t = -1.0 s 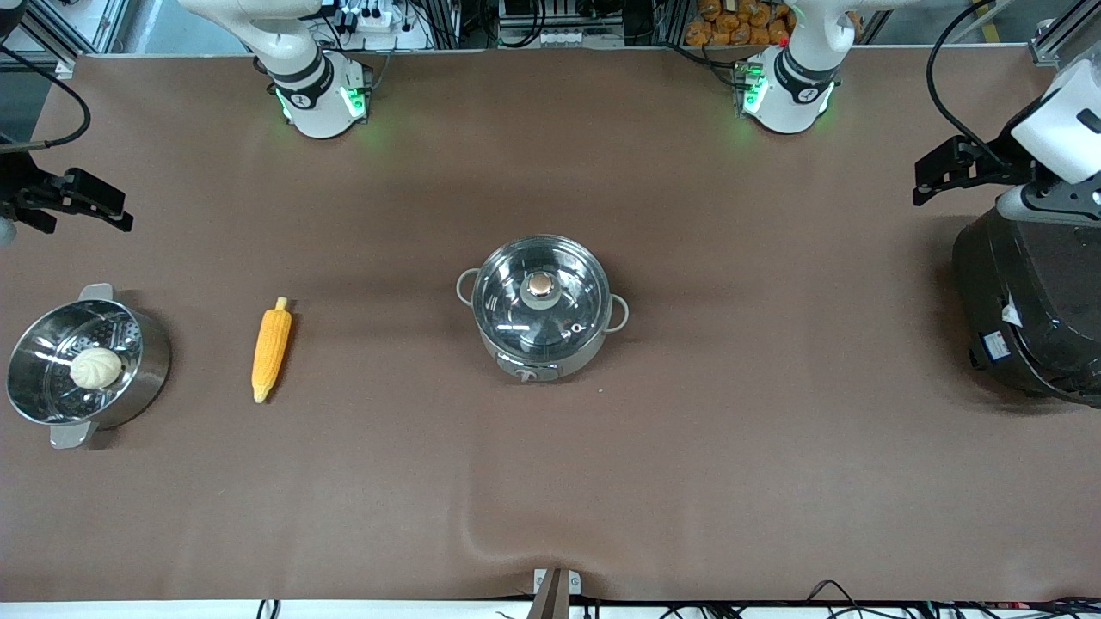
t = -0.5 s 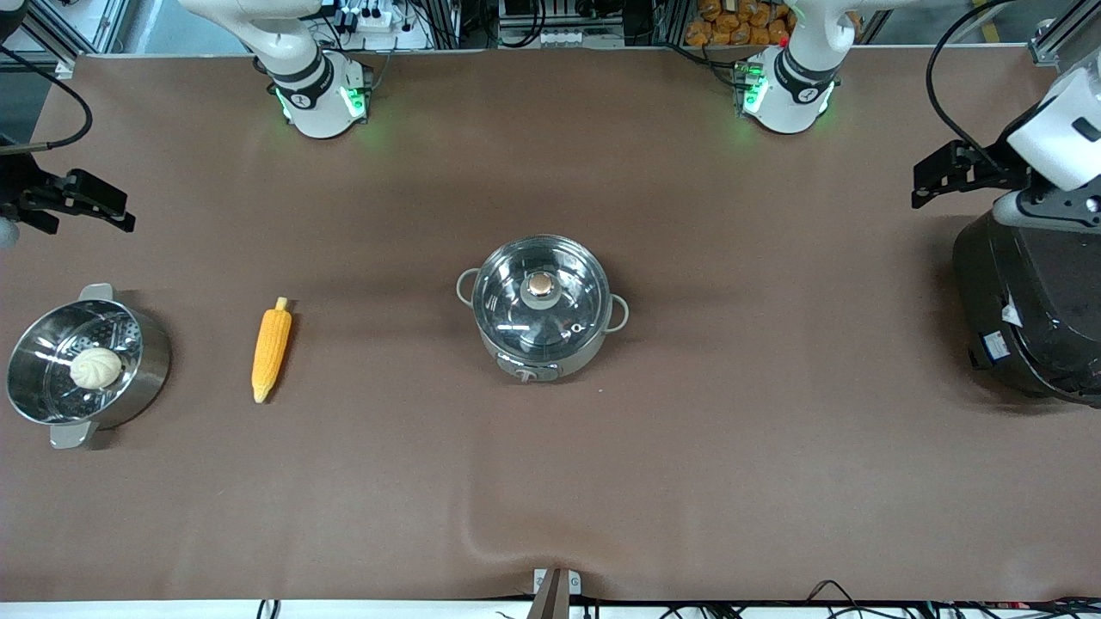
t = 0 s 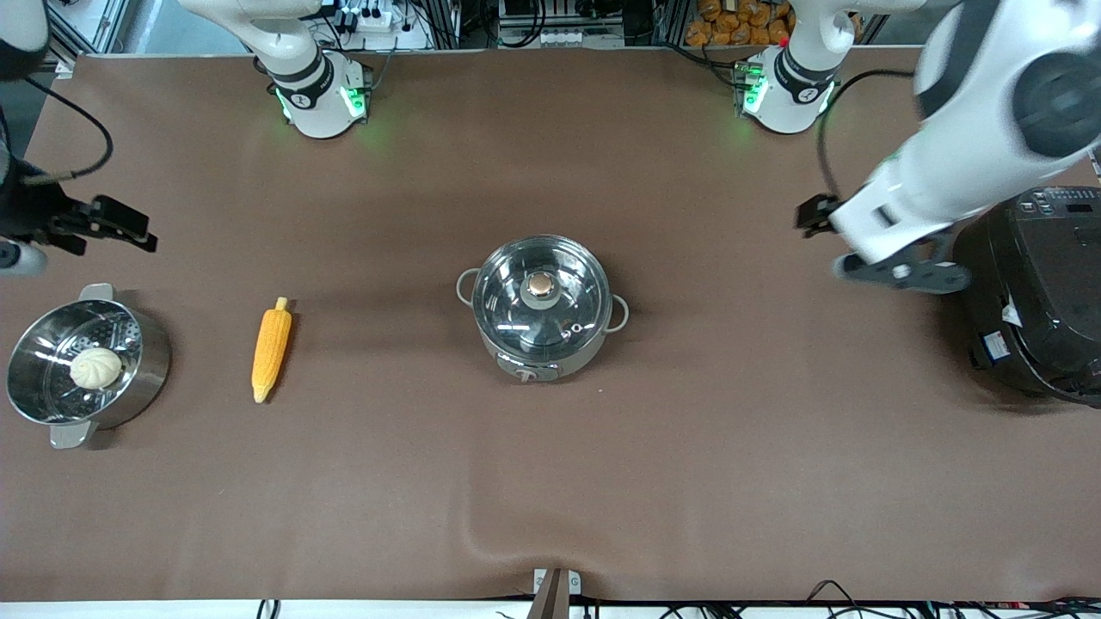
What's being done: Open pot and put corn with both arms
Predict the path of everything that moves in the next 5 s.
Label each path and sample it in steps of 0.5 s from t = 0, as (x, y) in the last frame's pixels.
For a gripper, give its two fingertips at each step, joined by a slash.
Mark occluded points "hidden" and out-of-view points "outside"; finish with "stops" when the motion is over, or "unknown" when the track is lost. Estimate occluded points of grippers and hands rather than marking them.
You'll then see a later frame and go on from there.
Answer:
yellow corn cob: (270, 349) (270, 349) (270, 349) (270, 349) (269, 347) (266, 339) (284, 328) (392, 300) (505, 282) (545, 290) (544, 299)
glass pot lid with knob: (540, 296) (540, 296) (540, 296) (540, 296) (541, 295) (543, 295) (562, 301) (647, 338) (750, 365) (761, 371) (738, 371)
robot's left gripper: (806, 234)/(874, 242) (644, 280)/(702, 274) (533, 296)/(587, 291) (509, 300)/(561, 298) (510, 289)/(561, 287) (529, 285)/(558, 284) (533, 282)/(560, 280) (608, 310)/(637, 302) (775, 375)/(802, 362) (751, 377)/(776, 368) (729, 366)/(752, 358)
robot's right gripper: (88, 250)/(154, 247) (168, 316)/(223, 314) (228, 335)/(274, 332) (244, 341)/(287, 338) (261, 349)/(282, 348) (252, 344)/(269, 342) (273, 330)/(290, 326) (370, 310)/(389, 307) (532, 254)/(550, 252) (536, 285)/(556, 284) (508, 291)/(558, 291)

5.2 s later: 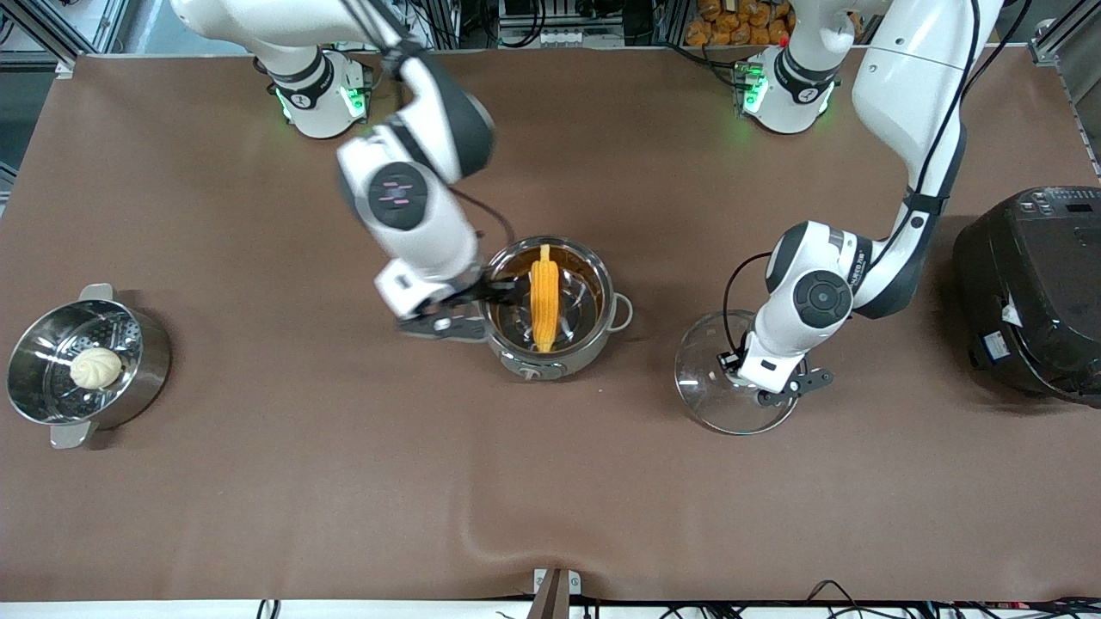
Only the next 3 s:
robot's left gripper: (730, 369)/(753, 361) (737, 372)/(783, 356) (828, 292)/(892, 282) (904, 219)/(981, 219) (926, 191)/(1004, 198) (947, 190)/(1025, 194) unknown
robot's right gripper: (454, 304)/(507, 308) (249, 287)/(311, 292) (49, 237)/(121, 238) (34, 233)/(105, 235) stops

